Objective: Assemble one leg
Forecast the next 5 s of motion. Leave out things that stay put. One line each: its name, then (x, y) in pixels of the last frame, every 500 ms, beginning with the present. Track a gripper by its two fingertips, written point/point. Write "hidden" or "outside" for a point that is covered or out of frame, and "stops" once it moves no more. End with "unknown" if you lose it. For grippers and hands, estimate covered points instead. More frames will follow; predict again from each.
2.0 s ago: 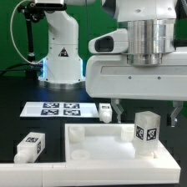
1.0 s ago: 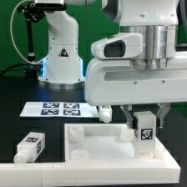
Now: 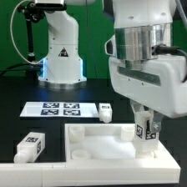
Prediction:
gripper: (143, 124)/(152, 129) (135, 123)/(163, 130) (133, 124)/(171, 126) (137, 127)/(168, 126) (140, 126)/(158, 128) (137, 126)/(148, 131) (135, 124)/(151, 132) (132, 125)/(170, 130) (129, 129)/(166, 127) (138, 129)/(155, 128) (138, 127)/(154, 131)

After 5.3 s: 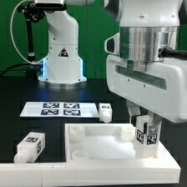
gripper: (139, 126)/(149, 132) (138, 125)/(149, 133) (135, 121)/(169, 130) (132, 127)/(170, 128) (138, 129)/(161, 129) (142, 128)/(157, 132) (147, 126)/(154, 132) (142, 126)/(161, 135) (135, 128)/(172, 134) (127, 132)/(166, 133) (139, 131)/(156, 133)

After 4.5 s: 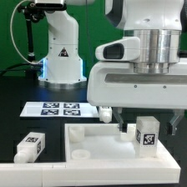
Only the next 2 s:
gripper: (127, 132)/(166, 133) (139, 131)/(156, 133) (140, 130)/(152, 134) (148, 129)/(149, 135) (147, 129)/(146, 135)

